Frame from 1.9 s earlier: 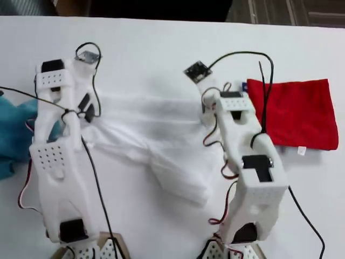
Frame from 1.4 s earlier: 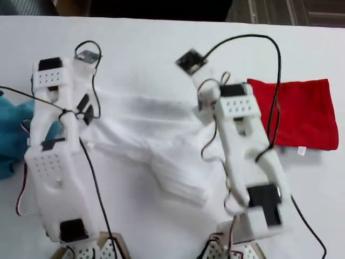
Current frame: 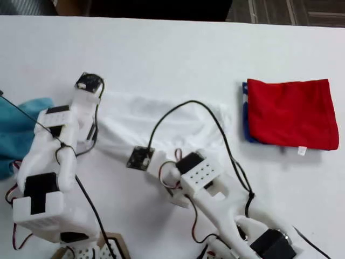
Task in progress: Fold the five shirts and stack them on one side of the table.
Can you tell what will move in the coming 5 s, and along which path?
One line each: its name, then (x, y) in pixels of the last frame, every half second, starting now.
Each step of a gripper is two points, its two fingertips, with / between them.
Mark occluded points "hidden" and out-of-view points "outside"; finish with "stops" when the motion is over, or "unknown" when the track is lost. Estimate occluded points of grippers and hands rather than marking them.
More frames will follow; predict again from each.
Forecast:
white shirt: (153, 137) (153, 137) (152, 133) (149, 127) (148, 122) stops
right gripper: (170, 196)/(175, 203) (172, 201)/(175, 206) (167, 179)/(171, 183) (173, 153)/(177, 157) (179, 127)/(183, 131) (181, 100)/(184, 105) (175, 96)/(178, 101) (160, 112)/(164, 117) (163, 103)/(167, 109) (185, 106)/(189, 111) (207, 113)/(210, 118)

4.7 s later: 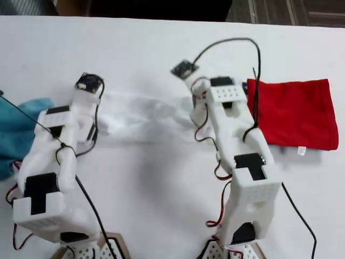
white shirt: (147, 119) (148, 120) (147, 120) (147, 120) (147, 120) (147, 120) (147, 120) (147, 120) (143, 119) (138, 118) (136, 118)
left gripper: (89, 142)/(85, 140) (89, 142)/(85, 140) (89, 142)/(85, 140) (89, 142)/(85, 140) (87, 135)/(81, 134) (82, 118)/(70, 118) (86, 117)/(70, 113) (89, 122)/(74, 113) (83, 119)/(74, 112) (83, 123)/(73, 113) (63, 116)/(46, 111)
right gripper: (194, 113)/(197, 118) (216, 113)/(219, 118) (178, 115)/(182, 121) (172, 108)/(176, 114) (184, 122)/(188, 127) (195, 150)/(199, 155) (198, 160)/(202, 165) (197, 159)/(201, 164) (197, 157)/(200, 162) (194, 159)/(197, 165) (192, 163)/(195, 168)

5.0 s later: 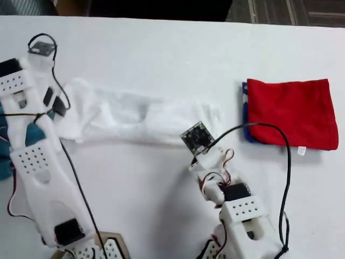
white shirt: (136, 118) (136, 118) (136, 118) (136, 118) (142, 119) (148, 120) (155, 121) (167, 121) (173, 123) stops
left gripper: (63, 116)/(46, 111) (75, 107)/(59, 104) (81, 113)/(63, 109) (79, 117)/(60, 112) (92, 115)/(77, 110) (109, 111)/(99, 107) (126, 107)/(121, 103) (159, 108)/(156, 105) (183, 116)/(180, 112) (191, 118)/(188, 113) (194, 118)/(183, 113)
right gripper: (192, 163)/(195, 168) (192, 163)/(195, 168) (192, 163)/(195, 168) (192, 163)/(195, 168) (198, 160)/(201, 165) (205, 157)/(208, 162) (212, 154)/(215, 159) (223, 151)/(226, 156) (225, 151)/(228, 155) stops

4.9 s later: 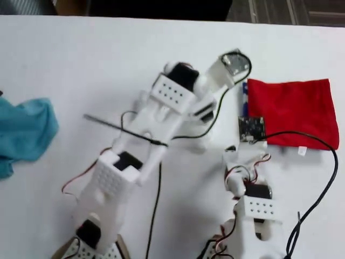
left gripper: (202, 122)/(190, 116) (164, 102)/(158, 99) (156, 106)/(152, 104) (145, 108)/(141, 105) (141, 107)/(138, 104) (139, 99)/(135, 97) (134, 102)/(130, 99) (113, 106)/(109, 103) (115, 107)/(111, 105) (153, 108)/(149, 106) (151, 107)/(147, 105)
right gripper: (226, 149)/(229, 154) (225, 148)/(229, 153) (199, 136)/(202, 142) (184, 138)/(187, 145) (192, 152)/(197, 157) (211, 138)/(215, 143) (202, 99)/(206, 104) (183, 95)/(187, 100) (192, 106)/(197, 111) (202, 106)/(206, 112) (205, 126)/(210, 132)

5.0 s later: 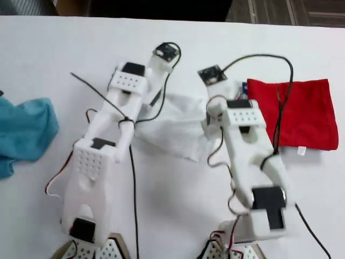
white shirt: (175, 126) (175, 126) (175, 126) (175, 127) (176, 127) (176, 127) (175, 129) (187, 120) (199, 111) (249, 108) (288, 107)
left gripper: (151, 107)/(147, 105) (150, 104)/(146, 102) (149, 101)/(145, 99) (145, 98)/(141, 96) (125, 93)/(121, 91) (105, 90)/(100, 88) (100, 90)/(96, 88) (98, 94)/(94, 91) (96, 97)/(92, 95) (94, 99)/(89, 96) (93, 99)/(89, 97)
right gripper: (205, 126)/(210, 132) (202, 139)/(206, 145) (198, 152)/(203, 157) (195, 157)/(200, 161) (196, 127)/(200, 132) (192, 111)/(197, 115) (186, 121)/(190, 125) (200, 108)/(204, 113) (213, 95)/(218, 100) (268, 97)/(272, 102) (312, 99)/(316, 105)

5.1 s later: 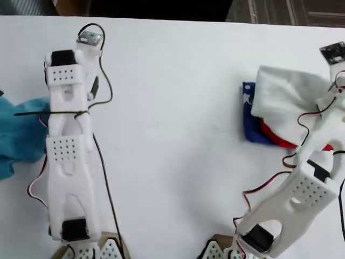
teal shirt: (23, 133) (23, 133) (23, 133) (23, 133) (23, 133) (23, 133) (23, 133) (23, 133) (23, 133) (20, 133) (46, 97)
left gripper: (93, 99)/(89, 97) (93, 99)/(89, 97) (93, 99)/(89, 97) (93, 99)/(89, 97) (81, 100)/(77, 98) (77, 101)/(73, 98) (62, 101)/(57, 99) (25, 100)/(20, 100) outside outside (59, 79)/(54, 77)
right gripper: (320, 100)/(324, 105) (323, 99)/(327, 104) (315, 78)/(319, 84) (261, 90)/(266, 95) (246, 125)/(250, 131) (246, 132)/(251, 138) (244, 149)/(248, 155) (223, 148)/(227, 154) (187, 154)/(191, 160) (187, 158)/(191, 163) (187, 160)/(191, 165)

